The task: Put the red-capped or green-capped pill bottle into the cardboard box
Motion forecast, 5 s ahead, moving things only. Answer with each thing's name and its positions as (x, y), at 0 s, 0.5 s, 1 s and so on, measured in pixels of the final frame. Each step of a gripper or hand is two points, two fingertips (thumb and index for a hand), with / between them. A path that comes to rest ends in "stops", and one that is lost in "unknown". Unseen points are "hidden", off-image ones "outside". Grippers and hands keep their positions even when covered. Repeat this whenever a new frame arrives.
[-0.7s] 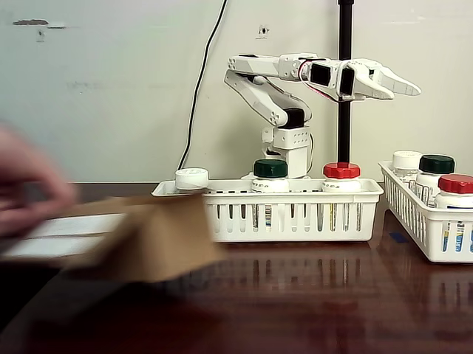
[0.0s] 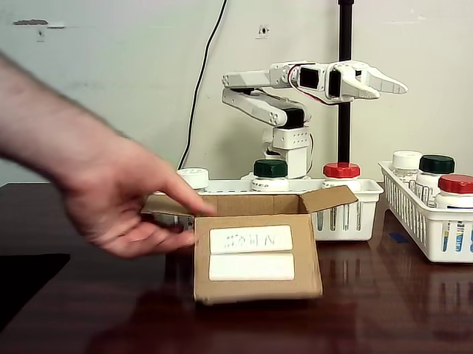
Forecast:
red-capped pill bottle: (341, 198) (341, 198) (341, 198) (341, 198) (341, 198) (329, 154) (289, 146) (237, 206) (223, 216) stops
green-capped pill bottle: (434, 192) (434, 192) (434, 192) (434, 192) (434, 192) (434, 190) (433, 174) (434, 127) (410, 90) (343, 110) (295, 160)
white robot gripper: (379, 96)/(406, 90) (402, 121)/(427, 116) (424, 147)/(447, 142) (437, 162)/(459, 156) (441, 168)/(464, 161) (445, 168)/(465, 161) (449, 150)/(465, 147) (455, 96)/(468, 100) (426, 53)/(446, 61) (342, 77)/(379, 84) (280, 133)/(325, 136)
human hand: (217, 212)/(194, 227) (217, 179)/(203, 191) (218, 145)/(212, 155) (243, 149)/(248, 147) (297, 174)/(315, 156) (323, 133)/(338, 115) (285, 120)/(284, 106) (241, 165)/(239, 160) (227, 162)/(240, 163) outside outside

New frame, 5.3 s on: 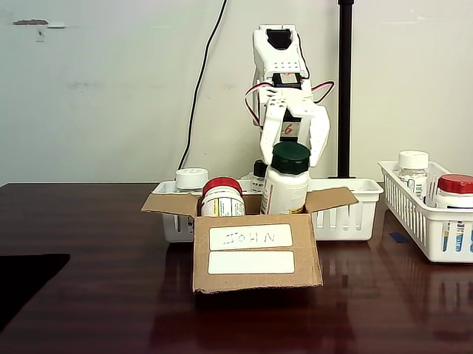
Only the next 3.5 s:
cardboard box: (253, 239) (253, 239) (229, 232) (192, 221) hidden hidden hidden hidden
red-capped pill bottle: (224, 216) (224, 216) (207, 210) (181, 201) hidden hidden hidden hidden
green-capped pill bottle: (285, 189) (281, 205) (261, 211) (236, 200) hidden hidden hidden hidden
white robot gripper: (268, 163)/(312, 165) (264, 147)/(313, 150) (285, 101)/(321, 105) (316, 104)/(325, 106) (329, 141)/(337, 143) (328, 175)/(336, 177) (324, 187)/(333, 187) (326, 189)/(330, 187)
human hand: outside outside (184, 194)/(164, 214) (152, 188)/(129, 206) outside outside outside outside

